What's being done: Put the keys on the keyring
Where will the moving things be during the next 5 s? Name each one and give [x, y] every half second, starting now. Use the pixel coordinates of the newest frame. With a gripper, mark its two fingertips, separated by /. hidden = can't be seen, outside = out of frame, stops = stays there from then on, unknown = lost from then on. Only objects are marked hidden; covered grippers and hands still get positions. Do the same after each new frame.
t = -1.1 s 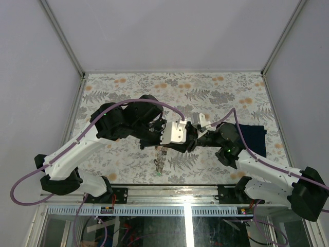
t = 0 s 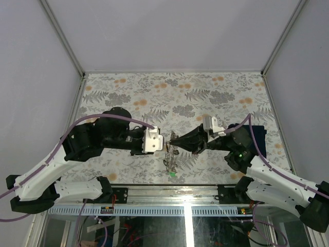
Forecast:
large metal keyring with tagged keys: [171, 151] [172, 151] [173, 151] [173, 150] [174, 150] [175, 150] [175, 150] [176, 149] stops
robot's left gripper: [160, 141]/[160, 148] [168, 139]/[168, 142] [170, 140]/[170, 144] [170, 143]/[170, 143] [171, 141]/[171, 141] [173, 139]/[173, 139] [175, 139]/[175, 139] [178, 137]/[178, 139] [175, 136]/[175, 141] [179, 139]/[180, 144] [180, 141]/[181, 144]
robot's right gripper: [170, 141]/[170, 141] [170, 141]/[170, 141] [172, 141]/[172, 141] [172, 141]/[172, 141] [175, 138]/[175, 138] [177, 134]/[177, 134] [178, 132]/[178, 132] [181, 128]/[181, 128] [182, 134]/[182, 134] [182, 139]/[182, 139] [181, 139]/[181, 139]

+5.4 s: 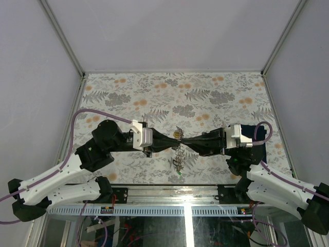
large metal keyring with tagged keys: [179, 148] [177, 149] [175, 151] [173, 152] [171, 153] [169, 154] [169, 155] [174, 154] [177, 141] [188, 142] [180, 145]
robot's left gripper: [181, 143]/[181, 143] [177, 138]/[177, 139] [166, 147]/[166, 147] [166, 146]/[166, 146] [165, 145]/[165, 146] [165, 145]/[165, 145] [165, 144]/[165, 146] [165, 139]/[165, 145] [171, 132]/[174, 140] [157, 105]/[171, 117] [135, 97]/[152, 101]
robot's right gripper: [181, 139]/[181, 139] [188, 136]/[190, 129] [178, 144]/[180, 137] [171, 145]/[171, 139] [168, 147]/[168, 141] [167, 145]/[167, 141] [167, 144]/[167, 144] [174, 140]/[174, 140] [178, 133]/[178, 133] [190, 135]/[190, 135] [178, 136]/[178, 136]

